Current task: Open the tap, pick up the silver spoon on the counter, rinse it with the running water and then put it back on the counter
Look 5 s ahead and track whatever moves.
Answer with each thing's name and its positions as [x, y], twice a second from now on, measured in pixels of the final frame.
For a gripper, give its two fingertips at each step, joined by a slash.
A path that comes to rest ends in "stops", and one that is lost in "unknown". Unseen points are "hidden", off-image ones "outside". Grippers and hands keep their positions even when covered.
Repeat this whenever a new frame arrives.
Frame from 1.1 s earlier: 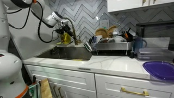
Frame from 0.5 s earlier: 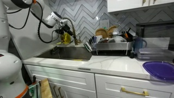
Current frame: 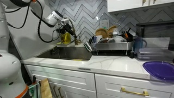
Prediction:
silver spoon: [75, 38] [76, 37] [77, 38] [82, 42] [85, 45] [87, 48] [90, 52] [93, 56] [97, 61] [98, 63] [98, 63]
gripper: [77, 37]/[77, 37] [77, 36]/[77, 36] [78, 36]/[78, 36] [84, 41]/[84, 41] [87, 47]/[87, 47] [88, 48]/[88, 48] [94, 53]/[94, 53] [99, 58]/[99, 58] [100, 62]/[100, 62] [100, 64]/[101, 63] [97, 62]/[99, 57]

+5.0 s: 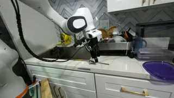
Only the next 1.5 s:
gripper: [97, 62]/[99, 57] [88, 47]/[90, 47] [82, 34]/[82, 36] [79, 31]/[78, 34]

